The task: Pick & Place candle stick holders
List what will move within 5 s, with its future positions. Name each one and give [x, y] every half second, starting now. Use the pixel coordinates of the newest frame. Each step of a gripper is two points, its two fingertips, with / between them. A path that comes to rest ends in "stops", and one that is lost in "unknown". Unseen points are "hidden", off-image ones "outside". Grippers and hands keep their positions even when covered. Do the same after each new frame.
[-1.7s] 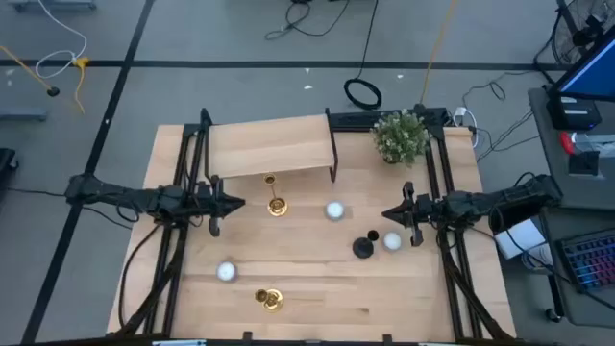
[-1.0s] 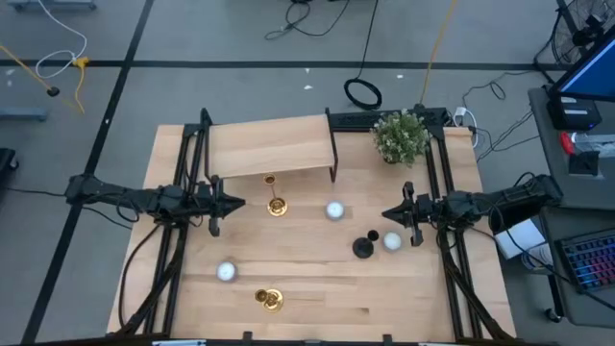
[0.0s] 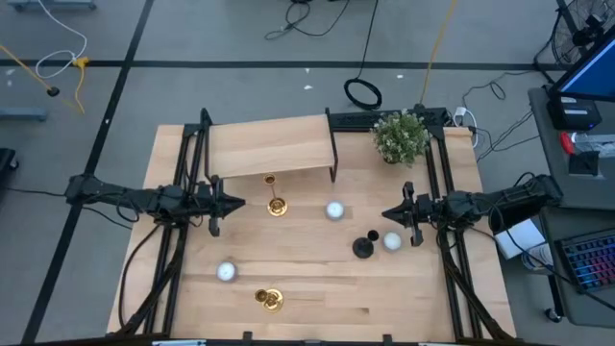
robot's left gripper: [245, 202]/[245, 204] [245, 202]/[245, 204] [245, 202]/[245, 204] [245, 202]/[245, 204] [245, 202]/[245, 204] [245, 202]/[245, 204] [246, 208]/[246, 210] [245, 217]/[245, 219] [246, 212]/[245, 216] [246, 206]/[245, 215] [246, 206]/[245, 216]

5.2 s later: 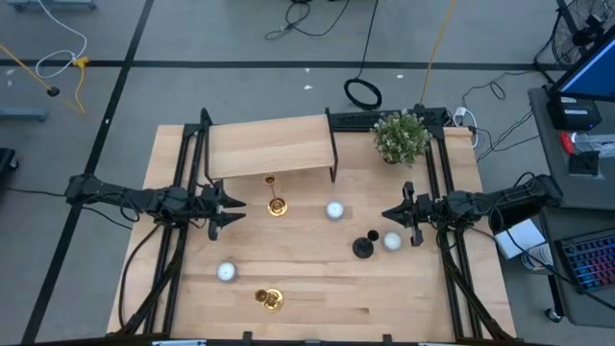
gold candlestick holder: [276, 196] [276, 196] [276, 196] [276, 196] [276, 196] [276, 196] [275, 194] [276, 196] [254, 174] [227, 140] [222, 123]
robot's left gripper: [246, 206]/[245, 215] [246, 205]/[245, 215] [246, 201]/[245, 211] [246, 197]/[245, 208] [258, 193]/[260, 205] [270, 185]/[274, 195] [274, 183]/[276, 189] [276, 188]/[276, 189] [254, 164]/[254, 165] [223, 127]/[224, 128] [216, 107]/[217, 108]
robot's right gripper: [383, 216]/[383, 216] [383, 216]/[383, 216] [383, 212]/[383, 212] [397, 181]/[397, 181] [403, 176]/[404, 176] [401, 179]/[402, 176] [395, 187]/[399, 176] stops

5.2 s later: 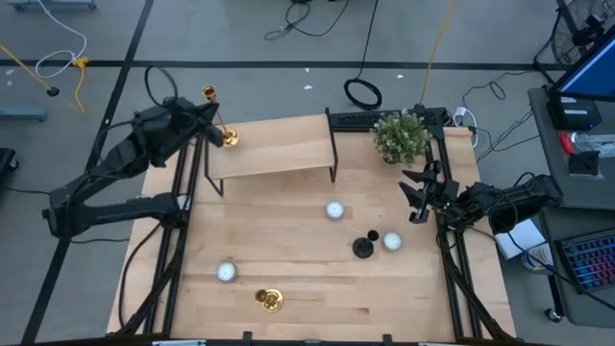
robot's left gripper: [217, 102]/[218, 103] [221, 96]/[222, 97] [220, 97]/[222, 98] [218, 99]/[224, 102] [216, 108]/[222, 112] [221, 119]/[226, 125] [239, 171]/[238, 179] [250, 217]/[246, 225] [259, 257]/[253, 265] [270, 282]/[263, 289] [270, 295]/[263, 302]
robot's right gripper: [398, 184]/[401, 174] [397, 185]/[400, 175] [397, 185]/[400, 175] [397, 185]/[400, 175] [398, 196]/[398, 185] [387, 206]/[387, 195] [375, 229]/[372, 218] stops

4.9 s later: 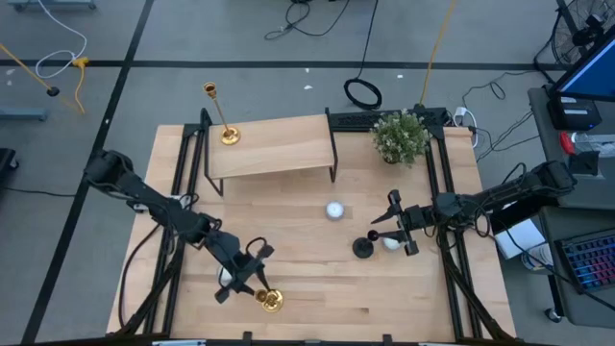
gold candlestick holder: [269, 300] [269, 300] [274, 287] [283, 256] [281, 215] [273, 178] [267, 155] [258, 133] [256, 125] [258, 122] [258, 119]
robot's left gripper: [270, 293]/[263, 300] [269, 297]/[262, 304] [273, 293]/[271, 295] [284, 258]/[283, 259] [277, 201]/[277, 202] [266, 167]/[267, 168] [262, 145]/[263, 146] [252, 123]/[253, 123] [250, 113]/[251, 114] [255, 109]/[256, 110] [253, 105]/[254, 106]

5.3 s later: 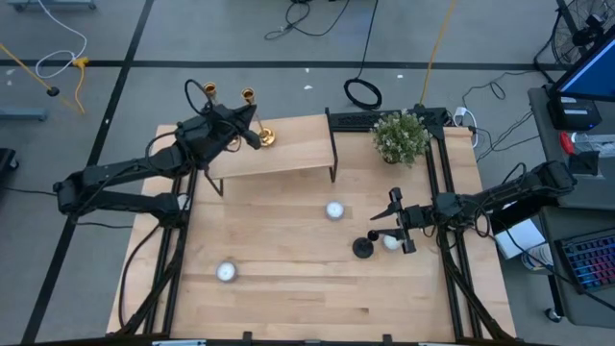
black candlestick holder: [365, 244] [365, 244] [365, 244] [365, 244] [365, 244] [365, 244] [365, 244] [364, 241] [352, 231] [335, 197] [325, 167]
robot's left gripper: [254, 104]/[255, 105] [256, 103]/[258, 104] [256, 103]/[260, 105] [257, 108]/[265, 115] [259, 129]/[265, 138] [263, 144]/[268, 155] [263, 146]/[268, 156] [263, 146]/[268, 157] [266, 158]/[270, 170] [266, 163]/[270, 174] [263, 161]/[266, 173]
robot's right gripper: [374, 230]/[371, 218] [374, 229]/[372, 218] [374, 229]/[372, 218] [375, 231]/[373, 219] [376, 243]/[372, 228] [375, 245]/[370, 231] [366, 247]/[362, 234] [362, 242]/[362, 241] [350, 224]/[350, 223] [333, 193]/[333, 192] [324, 143]/[324, 142]

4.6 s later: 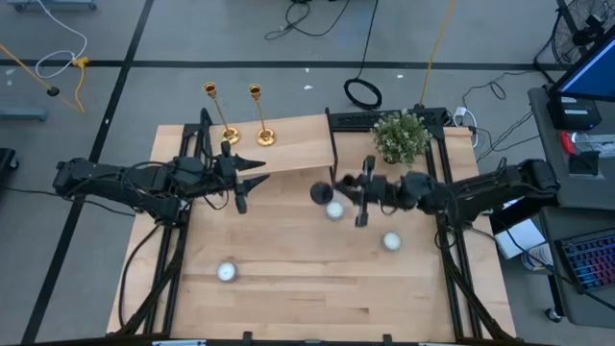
black candlestick holder: [332, 189] [323, 161] [315, 132] [312, 122] stops
robot's left gripper: [266, 163]/[269, 175] [262, 160]/[265, 172] [262, 161]/[265, 173] [262, 161]/[265, 173] [262, 161]/[265, 173] [262, 164]/[265, 176] [255, 189]/[257, 200] [229, 224]/[230, 234] [225, 243]/[227, 252] [225, 252]/[227, 261] [224, 254]/[226, 263]
robot's right gripper: [332, 182]/[333, 181] [319, 134]/[320, 133] [311, 111]/[311, 110] [309, 113]/[310, 112] [309, 115]/[311, 113] [307, 120]/[312, 113] [302, 132]/[307, 123] [309, 133]/[314, 124] [307, 167]/[311, 157] [306, 191]/[307, 181] [305, 192]/[307, 181]

